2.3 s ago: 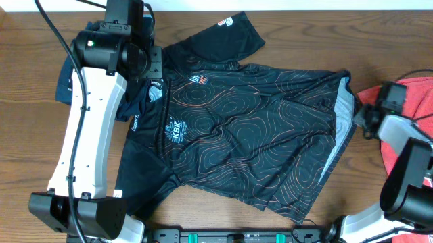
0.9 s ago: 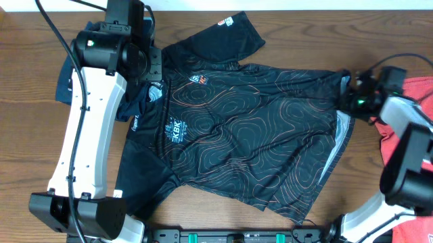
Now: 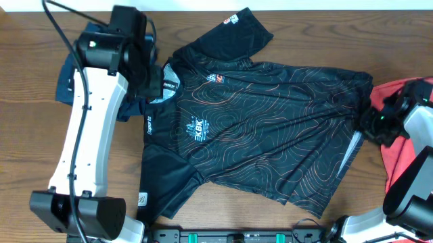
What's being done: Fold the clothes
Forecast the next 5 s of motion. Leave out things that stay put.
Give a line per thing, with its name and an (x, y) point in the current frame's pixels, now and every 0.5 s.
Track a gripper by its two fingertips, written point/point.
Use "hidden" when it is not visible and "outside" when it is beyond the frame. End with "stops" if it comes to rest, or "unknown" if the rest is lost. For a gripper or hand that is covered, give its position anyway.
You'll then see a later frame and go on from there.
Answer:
black patterned jersey: (249, 124) (249, 124) (249, 124) (250, 124) (251, 125) (254, 125) (255, 126) (256, 128) (258, 130) stops
robot's left gripper: (135, 95)/(157, 94) (145, 136)/(164, 134) (153, 151)/(172, 148) (160, 157)/(163, 156) (168, 171)/(168, 171) (168, 160)/(168, 160) (163, 178)/(164, 178) (162, 180)/(167, 178) (158, 160)/(173, 155) (167, 127)/(178, 124) (170, 130)/(181, 128)
robot's right gripper: (352, 131)/(359, 137) (345, 154)/(345, 154) (376, 153)/(377, 154) (345, 147)/(351, 153) (326, 174)/(326, 175) (371, 161)/(371, 161) (349, 136)/(350, 137) (337, 168)/(337, 169) (368, 168)/(369, 169) (372, 99)/(372, 99) (346, 91)/(346, 91)

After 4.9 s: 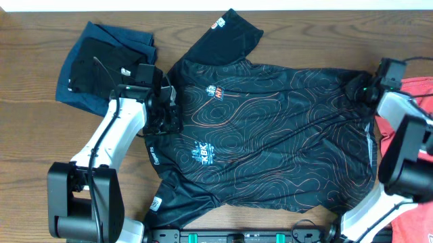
black patterned jersey: (258, 131) (264, 126) (265, 126) (265, 126) (254, 122) (251, 122) (260, 122) stops
robot's left gripper: (170, 130)/(181, 128) (169, 126)/(184, 124) (161, 117)/(171, 116) (166, 122)/(167, 122) (143, 105)/(147, 104) (131, 96)/(149, 92) (129, 109)/(152, 103) (129, 138)/(154, 130) (156, 197)/(175, 187) (164, 202)/(172, 197) (171, 193)/(172, 192)
robot's right gripper: (347, 92)/(347, 92) (352, 69)/(352, 70) (367, 58)/(371, 62) (345, 91)/(350, 95) (332, 116)/(338, 120) (335, 153)/(335, 153) (363, 149)/(366, 153) (358, 142)/(366, 151) (354, 145)/(362, 154) (355, 143)/(362, 153) (358, 149)/(367, 161)

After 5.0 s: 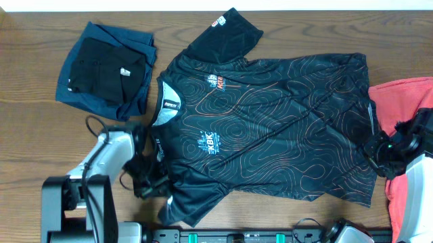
black patterned jersey: (260, 122) (265, 119) (265, 119) (265, 118) (265, 112) (263, 110) (263, 102) (263, 99) stops
robot's left gripper: (171, 196)/(172, 196) (170, 158)/(171, 158) (170, 157)/(171, 156) (170, 156)/(171, 156) (170, 158)/(171, 158) (170, 162)/(171, 162) (175, 128)/(176, 128) (165, 110)/(166, 110) (160, 112)/(165, 111) (147, 134)/(167, 129) (149, 146)/(170, 141)
robot's right gripper: (357, 148)/(366, 159) (360, 170)/(368, 184) (353, 189)/(362, 206) (364, 199)/(365, 201) (400, 181)/(400, 181) (393, 164)/(393, 164) (398, 142)/(398, 142) (384, 120)/(384, 120) (370, 104)/(374, 111) (350, 114)/(360, 128) (349, 146)/(362, 162)

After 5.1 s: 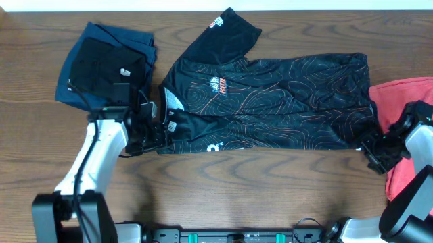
black patterned jersey: (263, 99) (261, 100) (260, 101) (258, 107) (258, 123) (258, 128) stops
robot's left gripper: (150, 147)/(170, 142) (155, 151)/(173, 145) (165, 146)/(165, 146) (152, 161)/(152, 161) (139, 167)/(142, 166) (127, 160)/(143, 150) (163, 68)/(183, 65) (185, 50)/(202, 50) (185, 52)/(199, 54) (193, 61)/(193, 61) (187, 50)/(188, 51)
robot's right gripper: (355, 147)/(368, 164) (361, 140)/(371, 156) (364, 144)/(368, 150) (369, 172)/(369, 172) (381, 174)/(385, 182) (379, 137)/(384, 145) (389, 78)/(396, 86) (374, 93)/(381, 102) (371, 102)/(377, 111) (372, 104)/(378, 112) (386, 98)/(393, 104)

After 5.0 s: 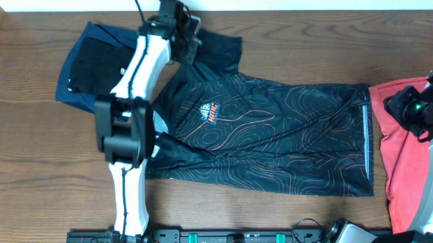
black patterned jersey: (258, 130) (259, 133) (260, 134) (260, 134) (260, 134) (260, 138) (261, 143) stops
robot's left gripper: (188, 52)/(189, 52) (182, 61)/(183, 61) (182, 62)/(183, 62) (182, 62)/(183, 62) (181, 65)/(182, 65) (174, 71)/(175, 71) (165, 96)/(165, 96) (168, 96)/(182, 97) (176, 104)/(191, 104) (183, 103)/(186, 103) (183, 108)/(186, 107)
robot's right gripper: (386, 99)/(392, 106) (377, 85)/(386, 93) (356, 87)/(361, 91) (355, 78)/(355, 78) (359, 87)/(359, 87) (394, 101)/(394, 101) (384, 122)/(384, 122) (384, 130)/(384, 130) stops

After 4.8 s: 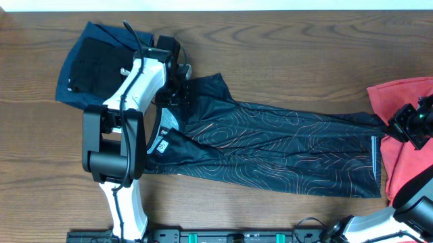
black patterned jersey: (261, 143) (261, 143) (261, 145) (262, 146) (262, 148) (262, 147) (262, 147) (262, 147) (262, 147) (256, 147) (239, 145)
robot's left gripper: (179, 107)/(190, 106) (184, 109)/(184, 109) (172, 89)/(172, 89) (165, 106)/(166, 106) (160, 111)/(161, 111) (155, 116)/(163, 115) (151, 98)/(173, 98) (170, 107)/(184, 107) (166, 117)/(183, 117) (160, 123)/(161, 123) (143, 123)/(144, 123)
robot's right gripper: (384, 130)/(384, 130) (384, 130)/(384, 130) (383, 132)/(383, 132) (385, 140)/(385, 140) (388, 144)/(388, 144) (384, 142)/(392, 151) (384, 140)/(394, 151) (385, 139)/(394, 150) (379, 131)/(389, 141) (376, 128)/(386, 138) (350, 133)/(363, 143)

